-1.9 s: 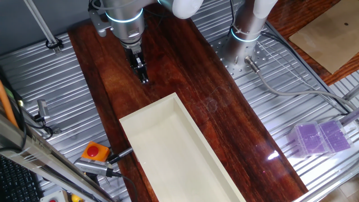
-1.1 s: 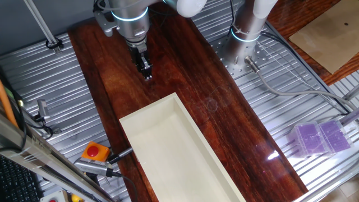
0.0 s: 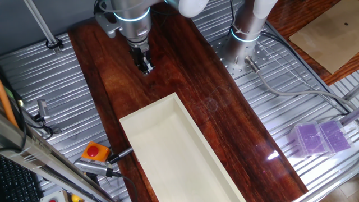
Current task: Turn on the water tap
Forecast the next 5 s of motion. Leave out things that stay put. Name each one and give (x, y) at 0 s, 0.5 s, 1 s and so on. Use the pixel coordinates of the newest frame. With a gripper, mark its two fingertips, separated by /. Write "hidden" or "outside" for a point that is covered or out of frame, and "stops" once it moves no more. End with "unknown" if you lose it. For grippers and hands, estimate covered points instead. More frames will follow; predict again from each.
gripper: (143, 74)/(143, 74) (143, 74)/(143, 74) (143, 74)/(143, 74) (150, 81)/(150, 81) (160, 82)/(160, 82) (160, 84)/(160, 84) (165, 93)/(165, 93) (168, 97)/(168, 97) (168, 96)/(168, 96) (166, 100)/(166, 100) (164, 103)/(164, 103)

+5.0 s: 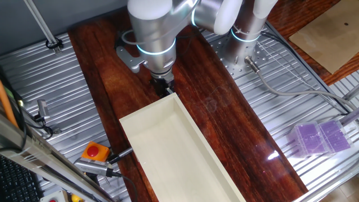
gripper: (164, 103)/(164, 103) (163, 104)/(163, 104) (162, 106)/(162, 106) (161, 106)/(161, 106) (159, 107)/(159, 107) (157, 108)/(157, 108) (155, 111)/(155, 111) (154, 112)/(154, 112) stops

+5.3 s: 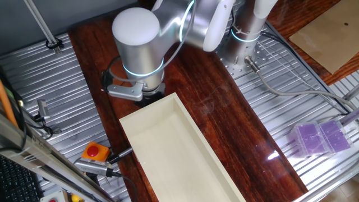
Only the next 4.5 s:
gripper: (153, 115)/(153, 115) (154, 117)/(154, 117) (154, 118)/(154, 118) (154, 119)/(154, 119) (153, 117)/(153, 117) (152, 108)/(152, 108) (151, 101)/(151, 101) (151, 101)/(151, 101) (151, 102)/(151, 102) (142, 89)/(142, 89)

